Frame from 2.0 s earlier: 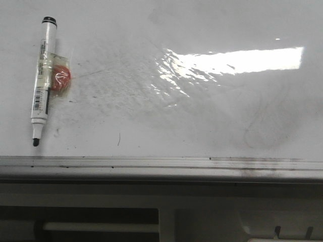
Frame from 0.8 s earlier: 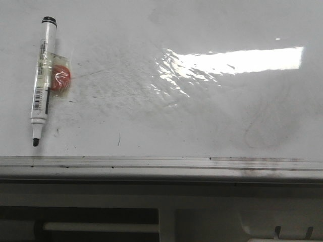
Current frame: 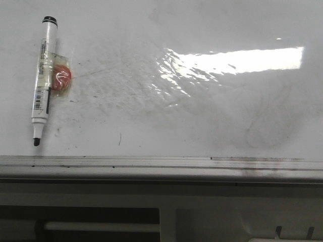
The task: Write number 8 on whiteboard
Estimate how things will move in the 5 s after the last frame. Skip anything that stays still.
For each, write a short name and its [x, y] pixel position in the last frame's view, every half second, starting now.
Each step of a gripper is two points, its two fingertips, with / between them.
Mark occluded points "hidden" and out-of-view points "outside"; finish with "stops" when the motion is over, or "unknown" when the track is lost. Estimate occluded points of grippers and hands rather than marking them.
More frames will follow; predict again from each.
white marker with taped red magnet: [45, 80] [45, 80] [60, 45] [88, 38] [108, 43] hidden hidden hidden [221, 10] [222, 19] [224, 29]
black robot gripper: outside [41, 92]/[11, 105] [67, 79]/[47, 83] [110, 51]/[90, 56] [133, 45]/[112, 51] outside outside outside outside outside [208, 24]/[230, 24]

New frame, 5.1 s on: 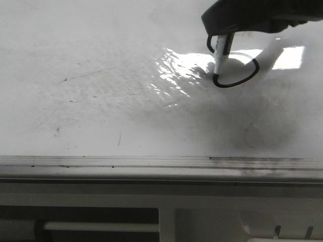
white marker with taped red magnet: [225, 31] [233, 6] [229, 1] [243, 3] [141, 29] [123, 31] [124, 25] [110, 26] [128, 49] [138, 54] [140, 54]
black robot gripper: [208, 24]/[230, 24] outside outside outside [162, 18]/[139, 28] [168, 25]/[144, 32] [162, 21]/[147, 34] [130, 56]/[115, 64] [144, 82]/[128, 87] [157, 71]/[116, 81] [41, 7]/[20, 3]

